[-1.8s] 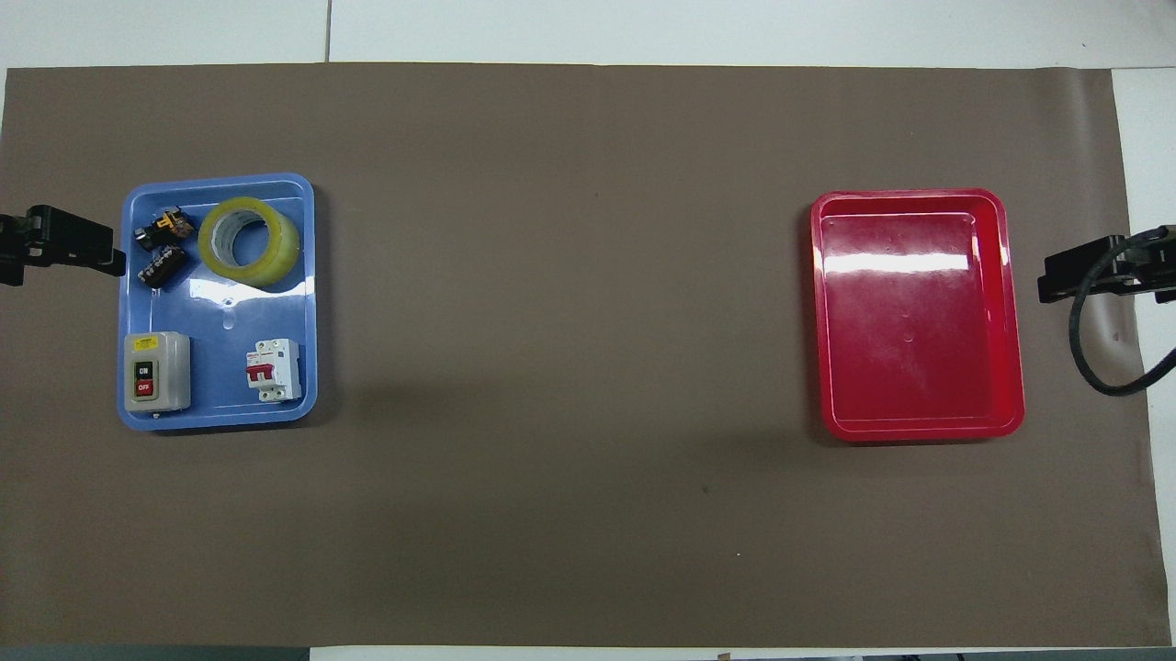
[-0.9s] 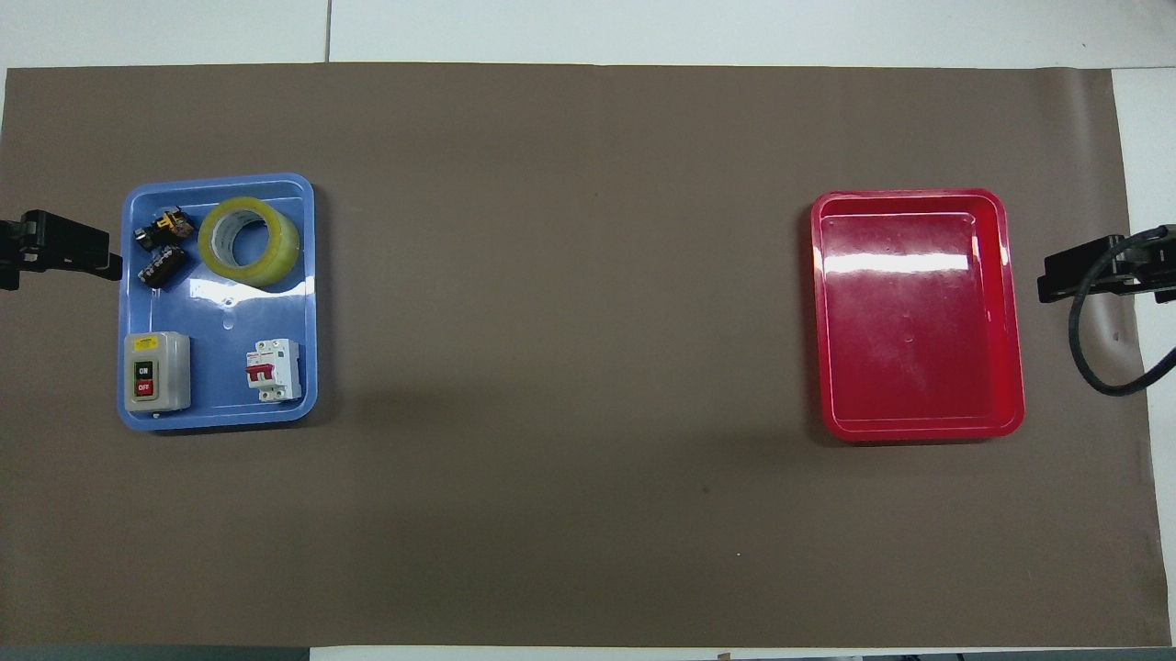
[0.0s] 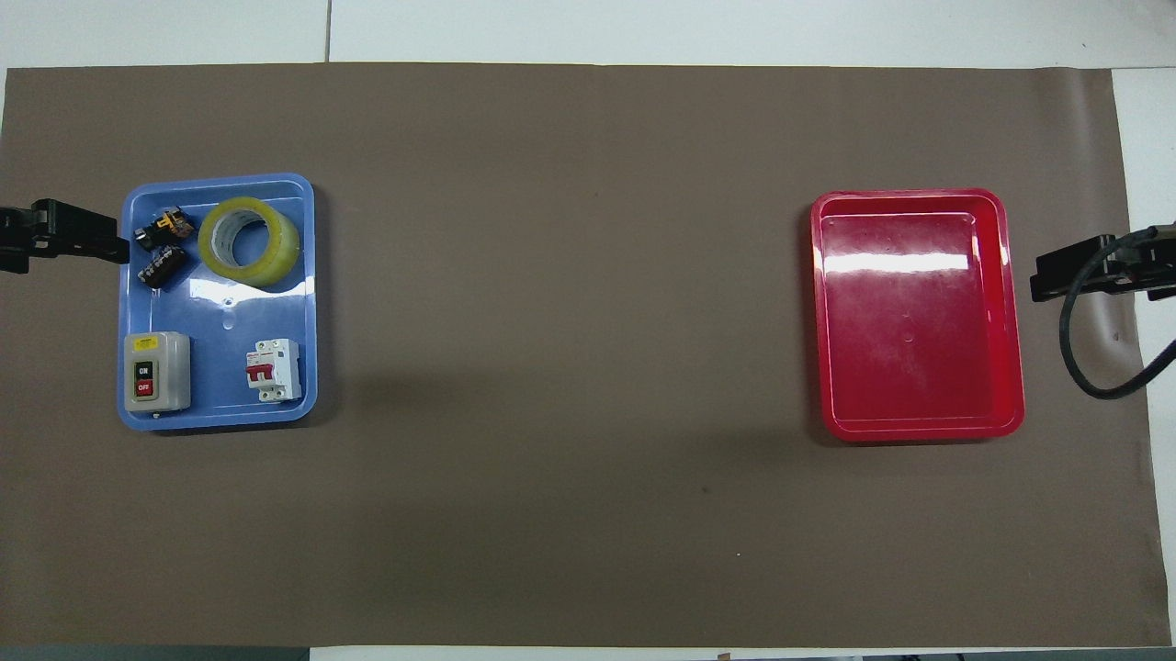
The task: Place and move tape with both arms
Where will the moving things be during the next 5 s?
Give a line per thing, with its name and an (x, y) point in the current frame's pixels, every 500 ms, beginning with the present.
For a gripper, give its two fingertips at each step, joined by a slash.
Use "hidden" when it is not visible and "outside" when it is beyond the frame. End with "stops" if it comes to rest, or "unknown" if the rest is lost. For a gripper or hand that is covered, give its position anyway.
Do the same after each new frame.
yellow tape roll: (250, 242) (250, 242) (250, 242) (250, 242) (250, 242) (244, 238) (243, 232) (311, 240) (457, 269) (539, 300) (566, 314)
robot's left gripper: (114, 249)/(19, 259) (190, 236)/(111, 245) (219, 224)/(151, 234) (225, 229)/(159, 240) (243, 232)/(187, 241) (225, 241)/(211, 243) (186, 233)/(170, 236) (277, 238)/(260, 241) (439, 275)/(423, 278) (525, 309)/(510, 313) (539, 316)/(525, 319)

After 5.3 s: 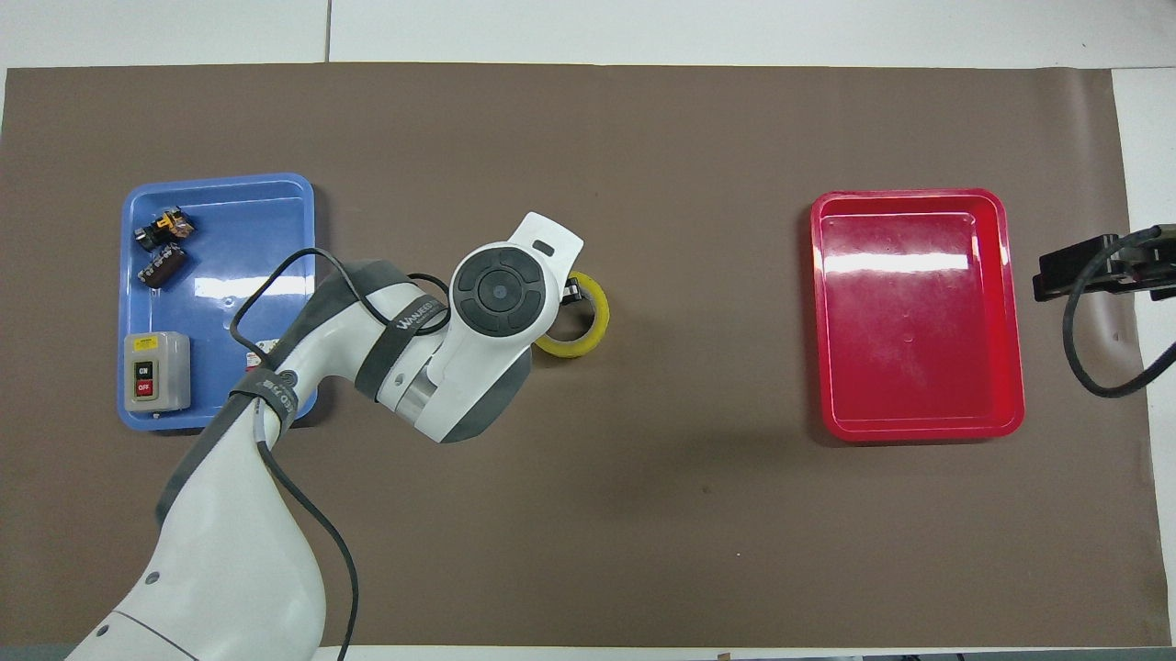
yellow tape roll: (566, 314) (566, 314) (566, 314) (566, 314) (566, 314) (566, 314) (566, 315) (579, 306) (678, 252) (864, 244) (931, 291)
robot's left gripper: (543, 296)/(504, 308) (448, 253)/(376, 270) (311, 243)/(233, 258) (176, 240)/(87, 255) (134, 251)/(41, 268) (132, 250)/(39, 268) (131, 253)/(39, 271) (112, 259)/(17, 275) (113, 265)/(17, 277) stops
robot's right gripper: (1156, 285)/(1045, 286) (1131, 287)/(1024, 290) (901, 248)/(812, 263) (707, 272)/(632, 285) (633, 285)/(568, 298) (628, 300)/(567, 316) (628, 301)/(572, 317) (609, 307)/(595, 311) (715, 232)/(698, 236) (926, 229)/(909, 235) (970, 292)/(955, 298)

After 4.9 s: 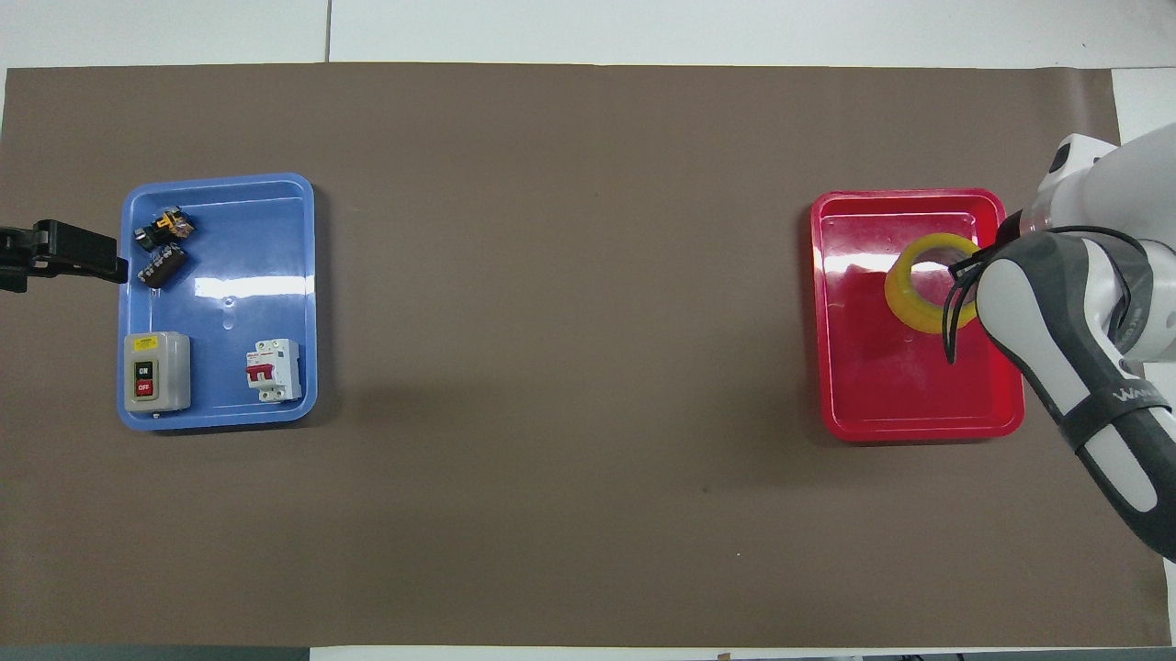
yellow tape roll: (937, 283) (917, 311) (909, 320) stops
robot's right gripper: (976, 272)/(961, 278) (954, 294)/(939, 300) (946, 302)/(932, 308) (973, 286)/(919, 302) (1012, 249)/(927, 251) (1158, 274)/(1046, 266) (1166, 296)/(1053, 288) outside/(1059, 297) (1162, 300)/(1047, 293) stops

